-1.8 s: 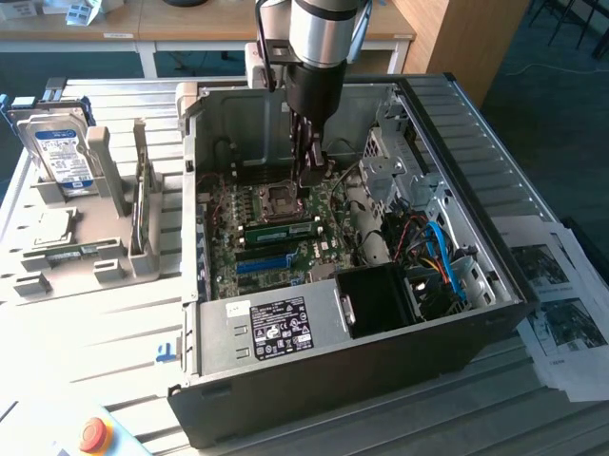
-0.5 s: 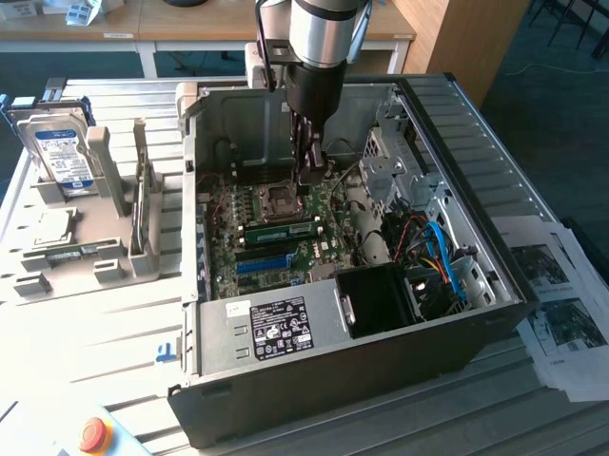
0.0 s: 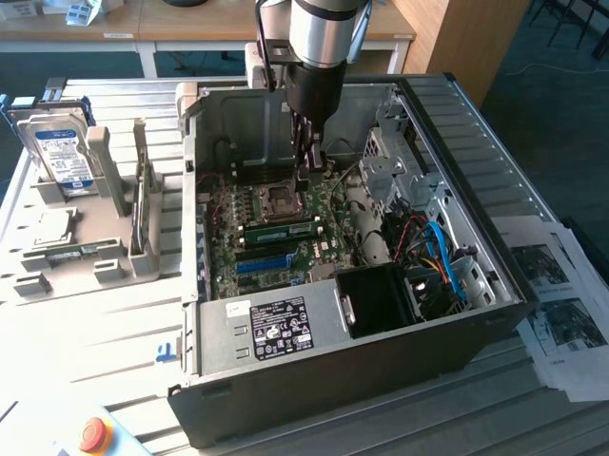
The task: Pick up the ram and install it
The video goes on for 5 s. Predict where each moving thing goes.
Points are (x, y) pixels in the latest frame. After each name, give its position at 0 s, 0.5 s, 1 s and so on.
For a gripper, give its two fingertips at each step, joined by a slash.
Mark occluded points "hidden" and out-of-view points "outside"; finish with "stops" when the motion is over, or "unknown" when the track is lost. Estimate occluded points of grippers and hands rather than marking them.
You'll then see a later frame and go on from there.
black robot gripper: (302, 191)/(301, 187) (302, 191)/(301, 187) (302, 191)/(301, 187) (302, 191)/(301, 187) (304, 190)/(303, 187) (307, 190)/(306, 187) (310, 190)/(309, 186) (313, 190)/(312, 186) (316, 189)/(315, 186) (318, 189)/(317, 185) (321, 189)/(320, 185)

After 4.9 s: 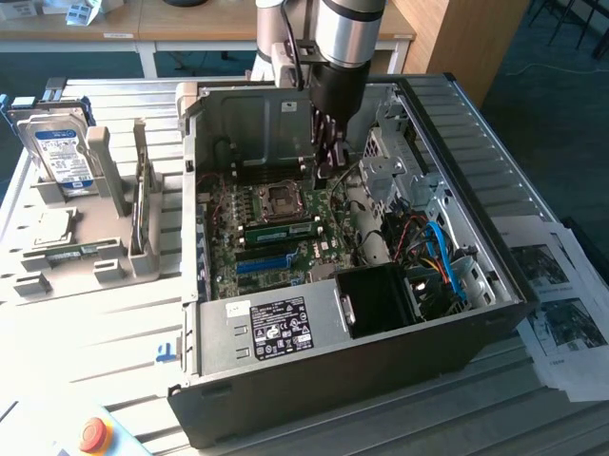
black robot gripper: (321, 189)/(320, 185) (323, 188)/(322, 185) (324, 188)/(323, 185) (325, 188)/(324, 185) (325, 190)/(324, 187) (325, 192)/(324, 189) (325, 194)/(324, 191) (324, 196)/(323, 193) (324, 198)/(323, 195) stops

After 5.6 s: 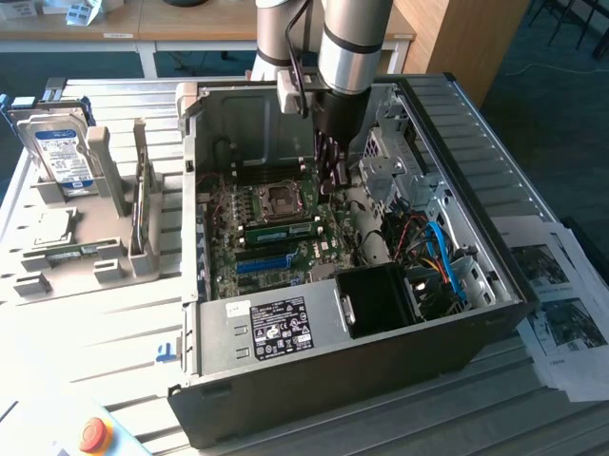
black robot gripper: (324, 203)/(323, 199) (323, 205)/(322, 201) (323, 206)/(322, 203) (323, 208)/(322, 204) (323, 209)/(322, 205) (323, 211)/(322, 207) (323, 212)/(322, 209) (322, 214)/(321, 210) stops

